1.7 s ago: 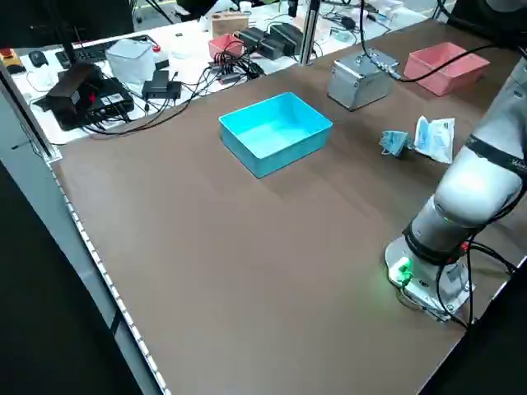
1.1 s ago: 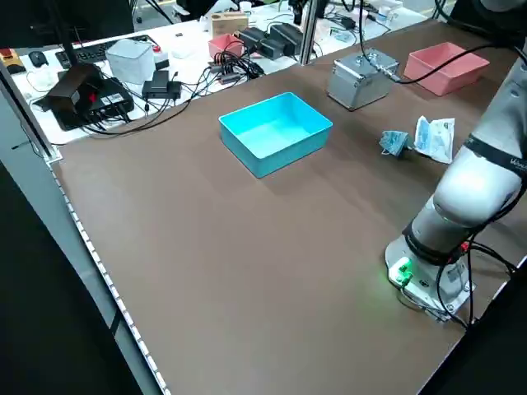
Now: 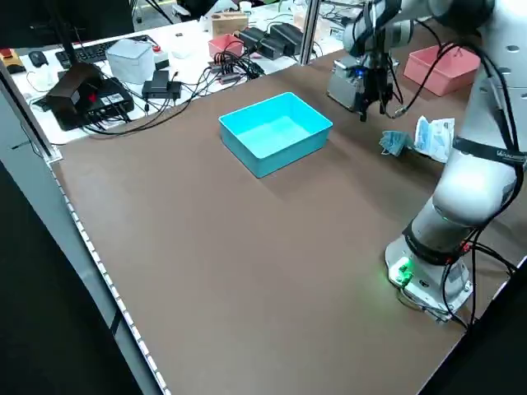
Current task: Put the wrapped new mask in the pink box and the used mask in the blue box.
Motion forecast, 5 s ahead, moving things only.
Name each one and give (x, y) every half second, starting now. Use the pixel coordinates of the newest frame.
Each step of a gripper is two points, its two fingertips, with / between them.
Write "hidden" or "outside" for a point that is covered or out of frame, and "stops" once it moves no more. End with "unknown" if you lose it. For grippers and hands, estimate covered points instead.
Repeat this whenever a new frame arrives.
crumpled blue used mask: (395, 143) (395, 143) (395, 144) (394, 144) (380, 128) (355, 99) (328, 75) (292, 87) (275, 102) (276, 119) (277, 135)
new mask in white wrapper: (435, 139) (435, 139) (435, 139) (435, 139) (435, 139) (435, 139) (435, 139) (435, 139) (434, 128) (433, 108) (432, 88)
left gripper: (363, 121)/(384, 114) (387, 133)/(406, 124) (393, 140)/(406, 134) (397, 147)/(405, 144) (387, 134)/(392, 132) (363, 105)/(368, 103) (337, 81)/(342, 79) (299, 93)/(304, 91) (279, 104)/(287, 102) (276, 114)/(287, 110) (272, 124)/(287, 118)
right gripper: outside outside outside (436, 110)/(428, 102) (437, 114)/(430, 106) (439, 121)/(433, 114) (440, 127)/(436, 121) (440, 133)/(437, 128) (439, 124)/(437, 121) (438, 104)/(435, 101) (437, 84)/(434, 81)

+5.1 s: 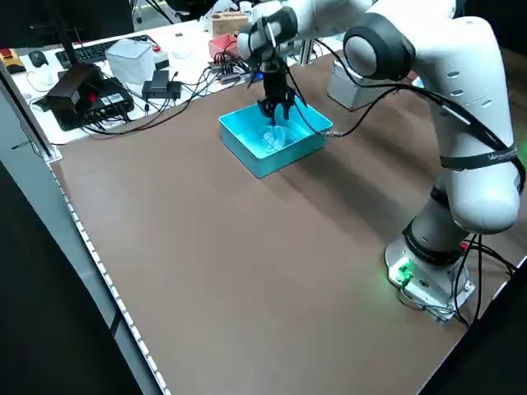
new mask in white wrapper: (431, 86) (441, 74) (451, 63) (454, 63) (450, 71) stops
left gripper: (272, 125)/(287, 119) (271, 82)/(291, 76) (271, 39)/(296, 32) (277, 18)/(303, 12) (288, 12)/(313, 7) stops
right gripper: (436, 81)/(434, 78) (447, 70)/(444, 67) (458, 60)/(455, 56) (464, 56)/(456, 49) (466, 57)/(453, 45) outside outside outside outside outside outside

